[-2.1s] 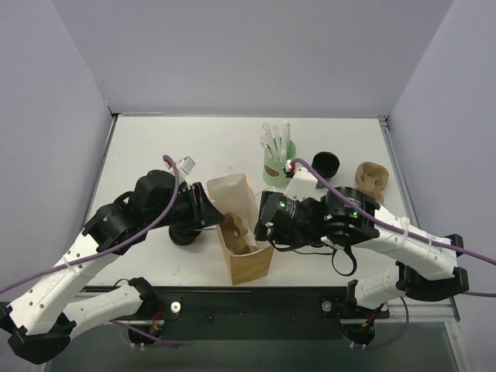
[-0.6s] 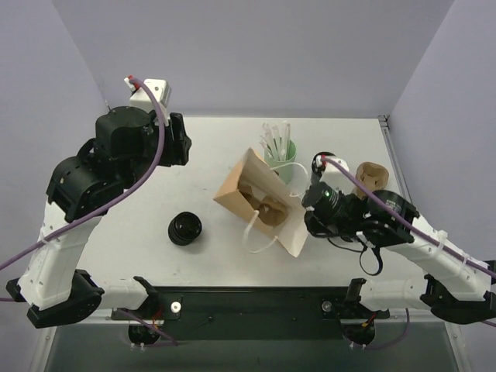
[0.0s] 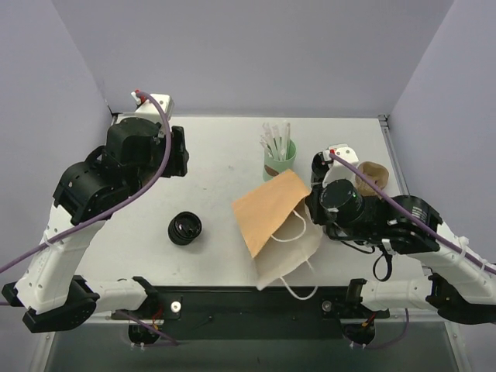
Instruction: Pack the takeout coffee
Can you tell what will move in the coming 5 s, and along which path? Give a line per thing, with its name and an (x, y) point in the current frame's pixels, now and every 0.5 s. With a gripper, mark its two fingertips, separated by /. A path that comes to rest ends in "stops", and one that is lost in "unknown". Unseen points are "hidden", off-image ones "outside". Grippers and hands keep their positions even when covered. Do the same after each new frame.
brown paper bag: (277, 228) (269, 236) (264, 223) (261, 225) (262, 229) (271, 223) (276, 210) (272, 218) (270, 222) (274, 199) (269, 224)
brown pulp cup carrier: hidden (264, 228) (258, 227) (260, 227) (264, 225) (269, 212) (267, 200) (264, 212) (262, 218) (268, 190) (266, 221)
left gripper: (188, 156)/(185, 174) (193, 167)/(191, 183) (195, 187)/(191, 200) (215, 200)/(210, 208) (231, 214)/(227, 219) (237, 215)/(234, 220) (238, 199)/(235, 204) (237, 207)/(234, 211) (237, 211)/(234, 215) (238, 196)/(236, 200) (233, 220)/(230, 224)
right gripper: (306, 199)/(307, 205) (293, 218)/(295, 225) (304, 219)/(304, 225) (301, 216)/(302, 222) (301, 216)/(302, 221) (306, 210)/(308, 215) (310, 195)/(312, 200) (310, 205)/(312, 210) (309, 210)/(311, 214) (306, 187)/(308, 191) (299, 204)/(301, 207)

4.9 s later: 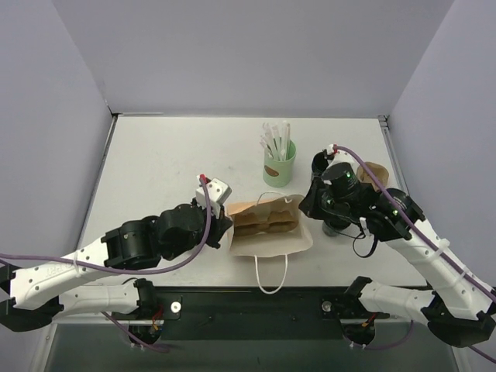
brown paper bag: (268, 226) (272, 210) (275, 193) (278, 176) (275, 212) (278, 230) (276, 236) stops
brown pulp cup carrier: (265, 222) (270, 213) (275, 203) (280, 194) (272, 222) (271, 240) (271, 237) hidden hidden hidden hidden
left gripper: (233, 222)/(230, 226) (235, 206)/(232, 210) (237, 190)/(235, 194) (239, 175)/(237, 178) (239, 204)/(237, 208) (239, 219)/(237, 223) (241, 217)/(239, 221) (242, 217)/(239, 220) (244, 219)/(242, 223) (242, 221)/(240, 225) (239, 224)/(236, 228)
right gripper: (298, 205)/(301, 209) (300, 189)/(303, 193) (302, 172)/(305, 176) (304, 155)/(307, 160) (299, 194)/(301, 198) (301, 203)/(305, 209) (289, 210)/(311, 227) (262, 237)/(281, 251) (255, 243)/(266, 255) (255, 240)/(265, 251) (255, 238)/(265, 247)

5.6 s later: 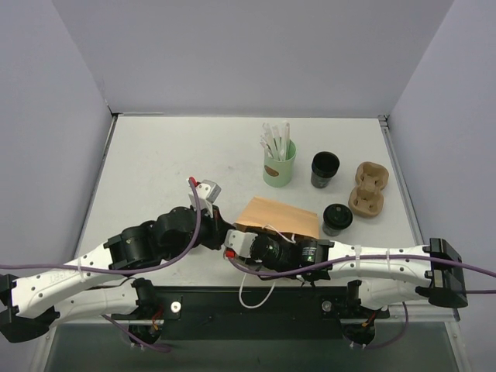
brown paper bag: (276, 235) (275, 236) (273, 237) (271, 236) (270, 235) (269, 238) (271, 233) (269, 223) (269, 232) (269, 237) (267, 239)
brown pulp cup carrier: hidden hidden hidden hidden hidden hidden hidden (267, 213) (272, 228) (270, 234) (269, 233)
left gripper: (235, 227)/(233, 231) (234, 229)/(232, 233) (234, 231)/(232, 234) (231, 230)/(229, 234) (227, 228)/(225, 232) (226, 227)/(223, 232) (226, 222)/(224, 227) (228, 207)/(225, 212) (230, 211)/(228, 215) (235, 210)/(231, 215) (235, 208)/(231, 213)
right gripper: (254, 235)/(265, 242) (256, 235)/(267, 242) (257, 235)/(268, 242) (255, 232)/(266, 240) (249, 232)/(258, 243) (246, 232)/(255, 242) (249, 226)/(257, 235) (262, 211)/(268, 218) (269, 215)/(274, 221) (264, 219)/(270, 224) (264, 217)/(270, 222)

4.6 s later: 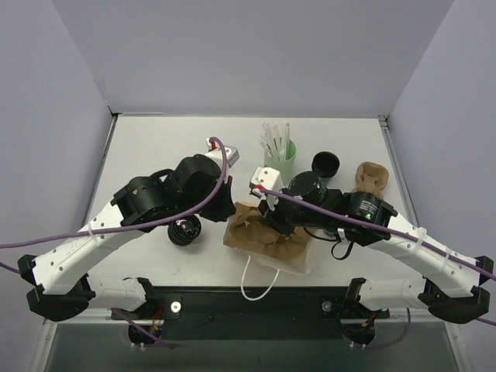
brown paper bag: (269, 237) (267, 242) (274, 226) (282, 222) (287, 225) (287, 225) (287, 225) (287, 225) (287, 227) (288, 229) (290, 230)
brown pulp cup carrier: (269, 235) (270, 232) (270, 217) (269, 206) (269, 204) (272, 209) (275, 214) (275, 217) (276, 221) (279, 226) (281, 229)
left gripper: (236, 209)/(232, 215) (236, 208)/(232, 213) (237, 204)/(232, 211) (242, 190)/(237, 197) (252, 178)/(247, 183) (265, 181)/(259, 186) (268, 182)/(262, 188) (267, 186)/(261, 190) (266, 189)/(260, 193) (265, 194)/(259, 198) (263, 199)/(259, 203)
right gripper: (262, 219)/(268, 224) (265, 216)/(270, 220) (267, 198)/(272, 202) (269, 185)/(272, 190) (271, 181)/(274, 185) (275, 184)/(278, 188) (277, 188)/(279, 192) (276, 191)/(279, 195) (281, 186)/(294, 196) (295, 192)/(317, 206) (315, 215)/(333, 226)

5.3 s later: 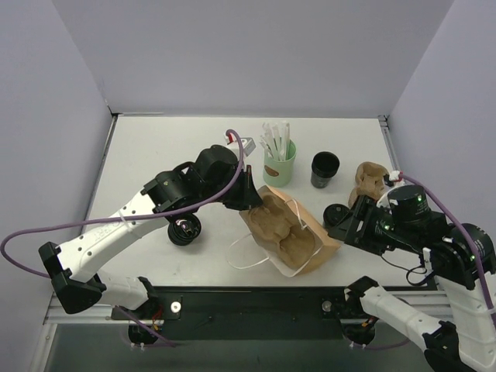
brown paper bag: (291, 231) (290, 230) (288, 227) (285, 220) (282, 219) (278, 209) (280, 198) (284, 202) (287, 205) stops
brown pulp cup carrier: (282, 231) (283, 230) (282, 226) (277, 217) (260, 205) (248, 196) (253, 189) (273, 177) (289, 168) (286, 181) (290, 184)
left gripper: (263, 202)/(258, 206) (263, 199)/(258, 203) (262, 196)/(258, 201) (255, 192)/(252, 197) (236, 182)/(233, 187) (222, 175)/(219, 180) (231, 167)/(227, 172) (255, 150)/(251, 154) (276, 137)/(272, 140) (274, 149)/(269, 152) (276, 154)/(271, 157)
right gripper: (329, 232)/(344, 240) (324, 237)/(337, 246) (307, 242)/(312, 246) (308, 236)/(312, 241) (294, 228)/(298, 233) (284, 213)/(286, 217) (296, 209)/(298, 213) (304, 207)/(307, 210) (312, 205)/(315, 209) (316, 209)/(319, 213) (317, 209)/(320, 213)

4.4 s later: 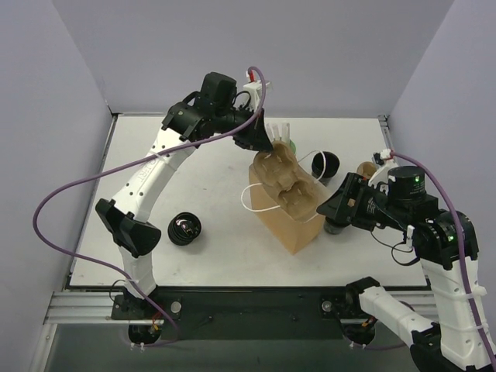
brown paper bag: (289, 205) (291, 205) (293, 206) (293, 206) (292, 206) (284, 207) (277, 208) (282, 205) (282, 205) (281, 210) (277, 223)
brown pulp cup carrier: (286, 181) (289, 183) (296, 191) (293, 202) (289, 211) (284, 214) (278, 216) hidden hidden hidden (273, 217)
left gripper: (274, 149)/(269, 151) (275, 153)/(270, 156) (283, 163)/(277, 165) (283, 162)/(276, 164) (280, 158)/(271, 159) (267, 174)/(259, 176) (253, 191)/(248, 194) (252, 178)/(246, 180) (255, 175)/(250, 177) (254, 177)/(249, 179) (247, 189)/(243, 193)
right gripper: (316, 209)/(319, 213) (317, 209)/(320, 213) (317, 211)/(320, 215) (318, 212)/(322, 216) (321, 213)/(330, 220) (325, 214)/(337, 222) (329, 215)/(344, 225) (329, 214)/(344, 224) (329, 211)/(345, 221) (333, 204)/(348, 214) (338, 195)/(357, 202)

